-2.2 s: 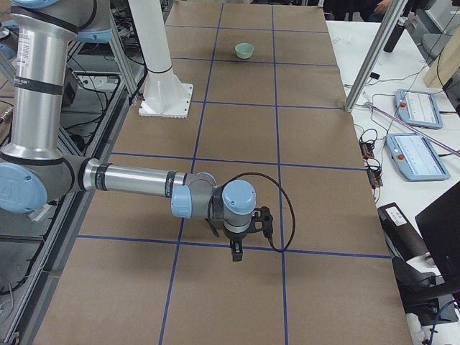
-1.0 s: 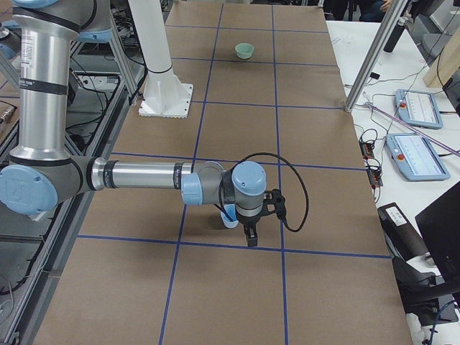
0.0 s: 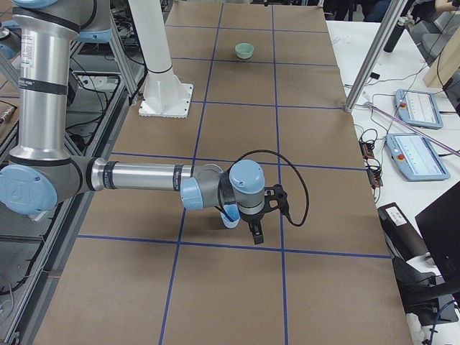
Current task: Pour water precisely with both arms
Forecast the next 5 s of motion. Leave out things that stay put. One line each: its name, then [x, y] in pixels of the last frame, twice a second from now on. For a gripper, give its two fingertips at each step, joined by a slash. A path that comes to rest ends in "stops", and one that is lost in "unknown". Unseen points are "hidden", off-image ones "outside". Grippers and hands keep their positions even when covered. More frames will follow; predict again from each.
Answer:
pale green bowl: [244, 51] [244, 51] [244, 51] [244, 51] [244, 52] [244, 52] [245, 55] [246, 62] [247, 77] [248, 89] [248, 98]
robot's left gripper: [271, 3]/[266, 8] [261, 24]/[258, 29] [254, 40]/[251, 45] [251, 44]/[249, 48] [248, 47]/[247, 49] [247, 48]/[246, 50] [246, 48]/[246, 48] [251, 52]/[251, 52] [251, 68]/[251, 68] [250, 86]/[250, 86] [251, 89]/[251, 90]

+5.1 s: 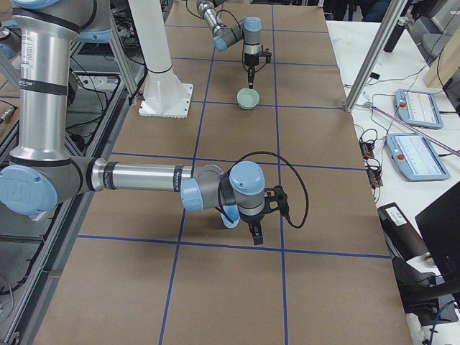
robot's left gripper: [251, 89]/[251, 90] [259, 75]/[257, 80] [265, 38]/[260, 45] [274, 3]/[268, 11] outside stops
robot's right gripper: [251, 215]/[257, 239] [254, 212]/[258, 236] [256, 198]/[258, 223] [250, 177]/[249, 200] [247, 163]/[242, 183] [238, 168]/[229, 187] [234, 178]/[223, 195] [232, 193]/[219, 209] [230, 195]/[215, 209] [228, 203]/[212, 216] [229, 208]/[213, 220]

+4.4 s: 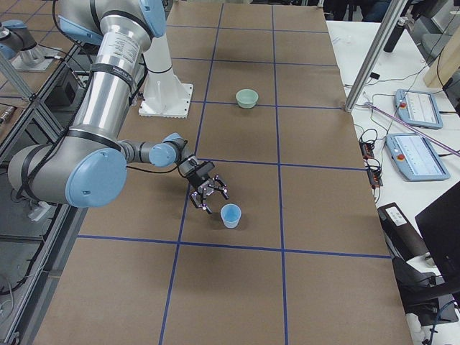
light blue cup: [231, 216] [231, 217] [232, 218] [232, 219] [233, 219] [235, 220] [242, 220] [258, 212] [271, 188] [278, 165] [268, 144]
robot's right gripper: [228, 201]/[212, 214] [229, 206]/[213, 218] [231, 212]/[215, 225] [239, 212]/[223, 225] [243, 217]/[227, 229] [245, 220]/[230, 232] [252, 222]/[239, 232] [267, 214]/[256, 225] [278, 193]/[272, 206] [282, 163]/[282, 175] [271, 141]/[275, 151]

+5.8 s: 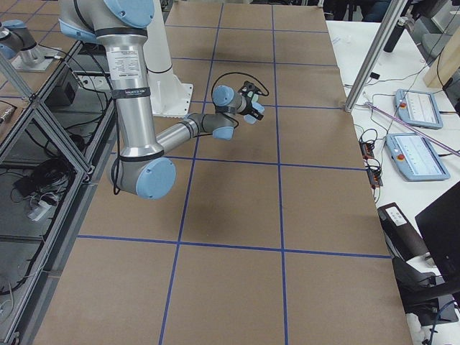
light blue cup: [254, 113] [251, 109] [248, 105] [246, 101] [245, 100] [245, 99] [245, 98] [244, 97] [243, 96] stops
robot's right gripper: [252, 110]/[262, 117] [247, 100]/[258, 105] [248, 97]/[258, 102] [246, 96]/[257, 100] [244, 96]/[255, 99] [244, 96]/[255, 99] [244, 96]/[255, 99] [243, 97]/[253, 99] [242, 97]/[252, 99] stops

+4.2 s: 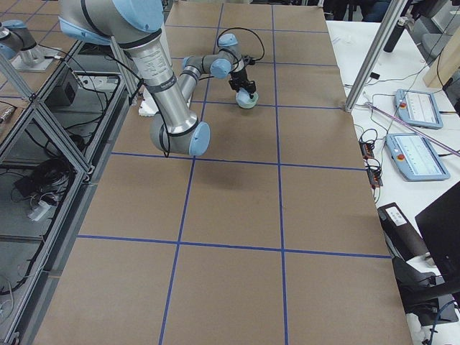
light blue cup: [243, 96] [242, 95] [241, 94] [247, 85] [256, 83] [268, 94] [275, 113] [272, 146] [270, 175] [269, 180] [268, 181]
robot's right gripper: [241, 97]/[252, 98] [241, 97]/[251, 98] [239, 94]/[249, 96] [242, 85]/[251, 90] [258, 76]/[264, 84] [274, 83]/[276, 93] [280, 112]/[280, 122] [278, 144]/[277, 155] [276, 174]/[274, 187] [274, 178]/[273, 192] [275, 174]/[273, 190]

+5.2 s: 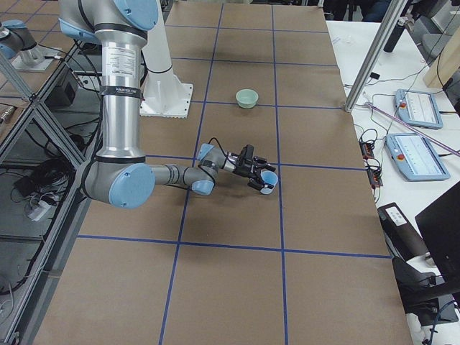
robot's left gripper: outside outside outside outside outside outside/[269, 0] [276, 5]/[273, 10] [270, 30]/[266, 34] [258, 54]/[256, 60] [248, 75]/[247, 83] [248, 83]/[249, 91]
robot's right gripper: [276, 171]/[274, 187] [279, 161]/[278, 177] [288, 163]/[289, 180] [296, 171]/[298, 190] [297, 184]/[302, 204] [289, 201]/[298, 222] [266, 218]/[274, 242] [261, 224]/[267, 249] [256, 228]/[262, 253] stops

